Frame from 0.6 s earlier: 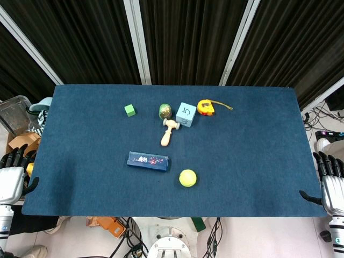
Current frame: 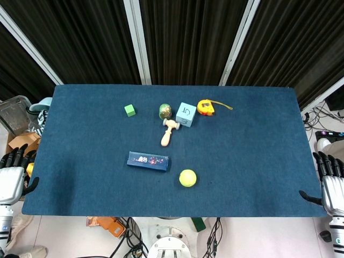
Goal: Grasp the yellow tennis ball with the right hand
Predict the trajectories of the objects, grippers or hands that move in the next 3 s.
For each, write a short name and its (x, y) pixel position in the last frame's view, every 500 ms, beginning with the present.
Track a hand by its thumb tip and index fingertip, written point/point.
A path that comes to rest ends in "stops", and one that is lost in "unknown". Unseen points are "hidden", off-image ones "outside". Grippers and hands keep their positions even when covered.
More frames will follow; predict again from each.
yellow tennis ball: (188, 178) (188, 178) (188, 178) (187, 177) (184, 175) (187, 163) (204, 139)
right robot hand: (300, 191)/(314, 153) (264, 187)/(264, 151) (219, 183)/(209, 154) (197, 184)/(186, 161) (187, 185)/(178, 165) (184, 173)/(180, 154) (197, 148)/(198, 128)

